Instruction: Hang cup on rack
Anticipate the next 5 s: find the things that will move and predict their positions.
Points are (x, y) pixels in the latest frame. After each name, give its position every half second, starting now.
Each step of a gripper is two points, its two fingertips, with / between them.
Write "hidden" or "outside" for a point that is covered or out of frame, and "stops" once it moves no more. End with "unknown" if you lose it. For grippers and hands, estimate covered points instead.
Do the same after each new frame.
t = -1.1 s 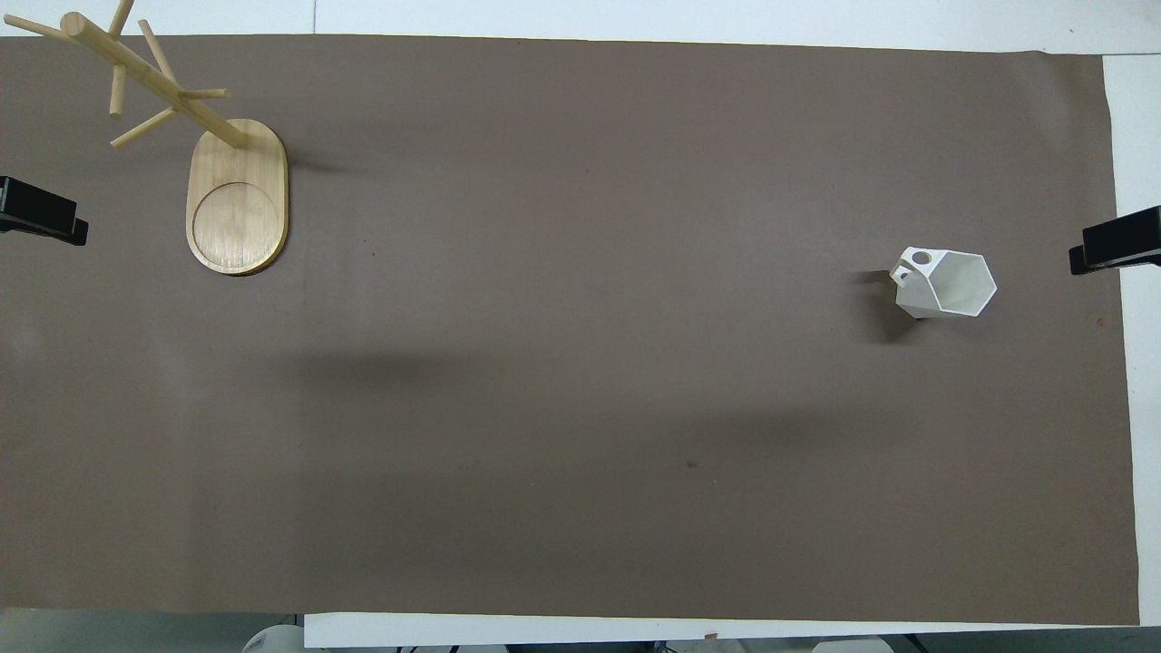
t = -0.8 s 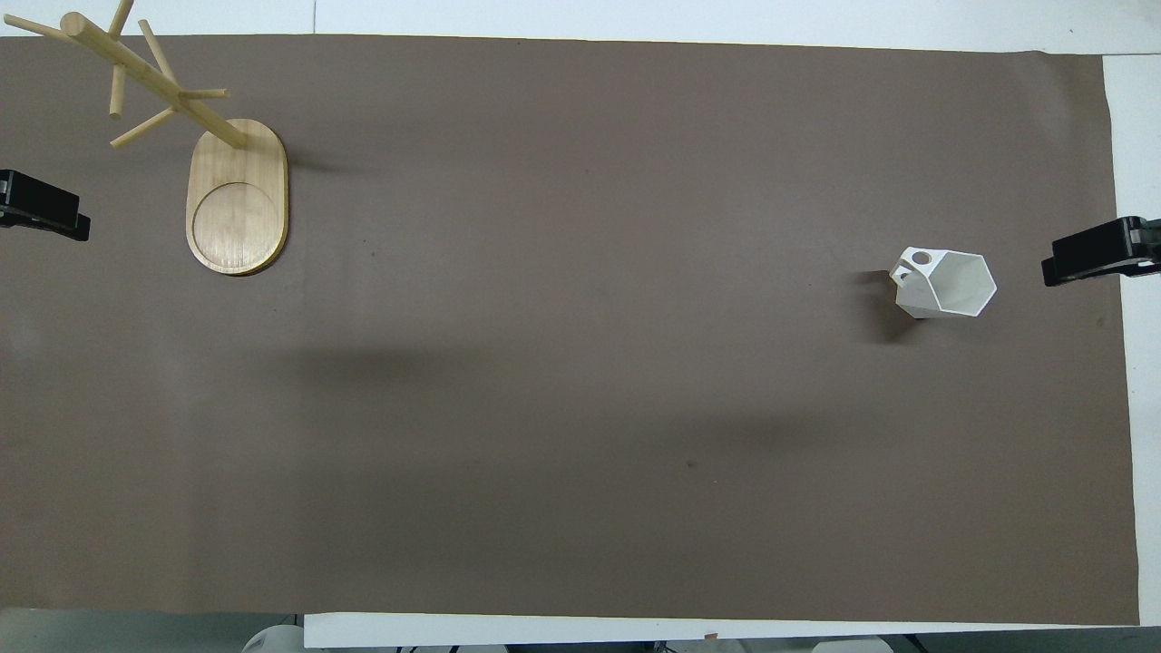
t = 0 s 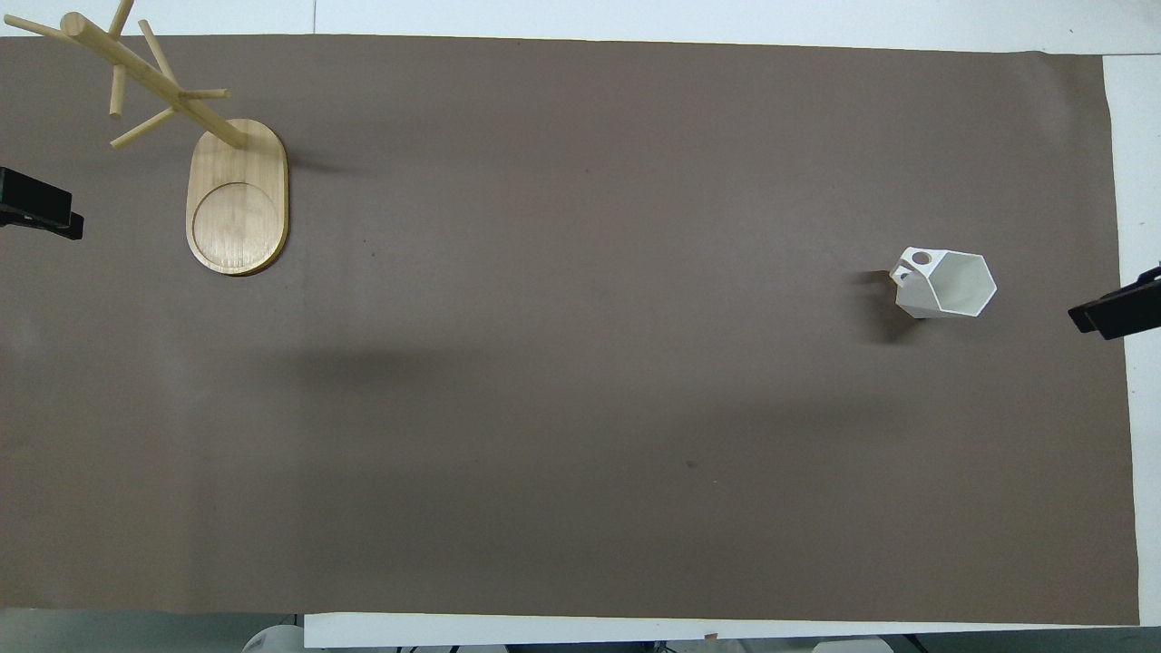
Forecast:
white hexagonal cup: (943, 283) (943, 283) (943, 283) (943, 283) (942, 282) (938, 279) (922, 267) (919, 271) (904, 268) (797, 190) (635, 161)
robot's left gripper: (66, 227)/outside (66, 227)/outside (66, 227)/outside (66, 227)/outside (66, 227)/outside (66, 227)/outside (66, 227)/outside (70, 232)/outside (81, 233)/outside (118, 229)/(18, 230) (333, 185)/(249, 223)
robot's right gripper: outside/(1081, 317) (1131, 192)/(1101, 276) (1064, 208)/(1069, 283) (1018, 247)/(1023, 315) (979, 235)/(986, 301) (944, 241)/(954, 305) (901, 243)/(916, 306) (894, 258)/(909, 320) (879, 260)/(893, 311) (765, 176)/(775, 236) (620, 152)/(619, 212)

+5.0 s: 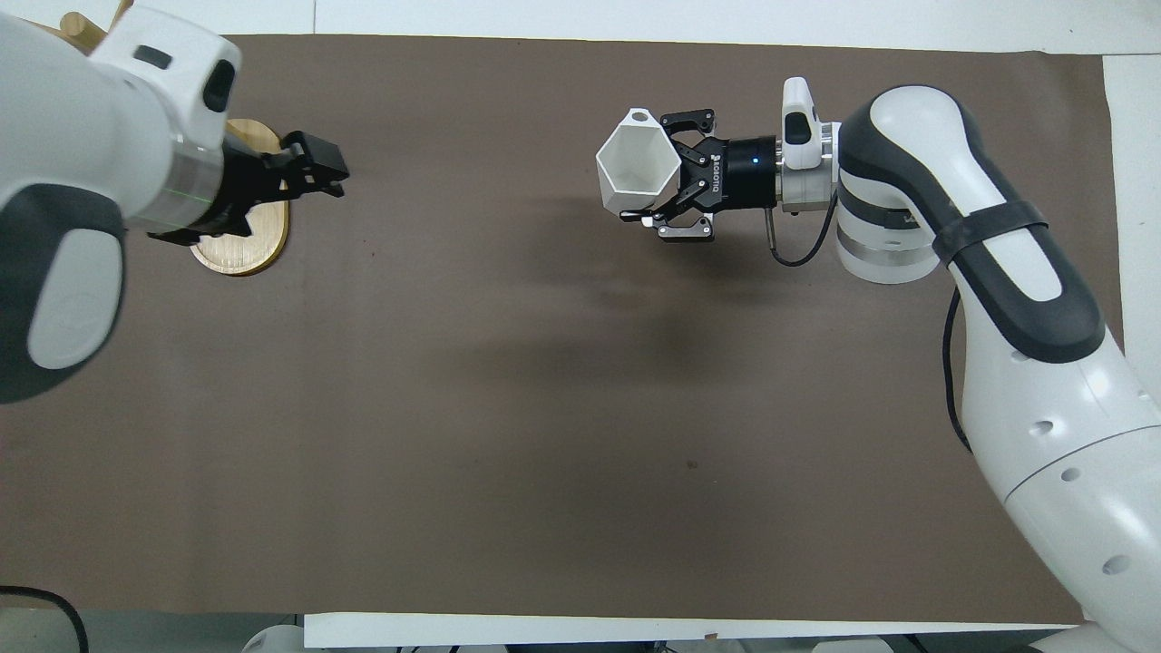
white hexagonal cup: (637, 161) (595, 162) (570, 171) (564, 172) (562, 173) (552, 173) (501, 160) (363, 95) (321, 102) (246, 108) (230, 117)
robot's left gripper: (322, 184)/(237, 221) (493, 194)/(420, 239) (530, 168)/(461, 213) (534, 167)/(468, 210) (525, 186)/(513, 193) (521, 187)/(518, 189) (467, 172)/(463, 175) (324, 114)/(321, 116) (271, 130)/(269, 133) (227, 131)/(225, 134) (191, 145)/(188, 152)
robot's right gripper: (624, 152)/(622, 212) (582, 153)/(578, 213) (553, 164)/(550, 224) (556, 162)/(551, 222) (551, 164)/(548, 224) (552, 163)/(549, 223) (604, 133)/(597, 207) (757, 134)/(753, 204) (878, 142)/(857, 203) (956, 211)/(913, 255) (1071, 260)/(989, 279)

